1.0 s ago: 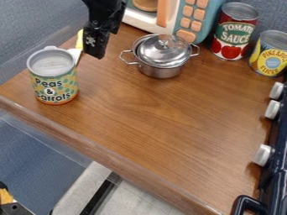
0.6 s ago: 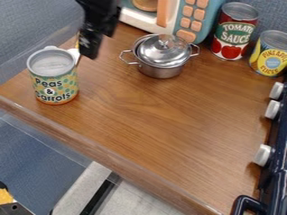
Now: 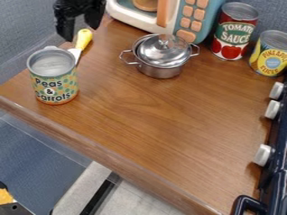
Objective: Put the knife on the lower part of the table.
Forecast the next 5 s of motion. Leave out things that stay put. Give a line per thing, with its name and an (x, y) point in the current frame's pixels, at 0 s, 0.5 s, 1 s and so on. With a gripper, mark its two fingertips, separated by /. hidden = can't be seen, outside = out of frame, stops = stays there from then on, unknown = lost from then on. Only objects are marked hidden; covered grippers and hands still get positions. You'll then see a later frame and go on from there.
yellow-handled toy knife: (74, 52) (74, 52) (74, 52) (77, 52) (87, 54) (108, 54) (130, 54) (144, 79) (154, 121) (161, 154) (157, 150)
black robot gripper: (67, 40)/(94, 29) (59, 36)/(91, 31) (64, 41)/(96, 40) (74, 45)/(100, 45) (83, 46)/(98, 46) (94, 43)/(109, 39) (106, 40)/(121, 32) (116, 65)/(129, 56) (125, 110)/(136, 99) (131, 145)/(141, 130) (124, 138)/(142, 116)

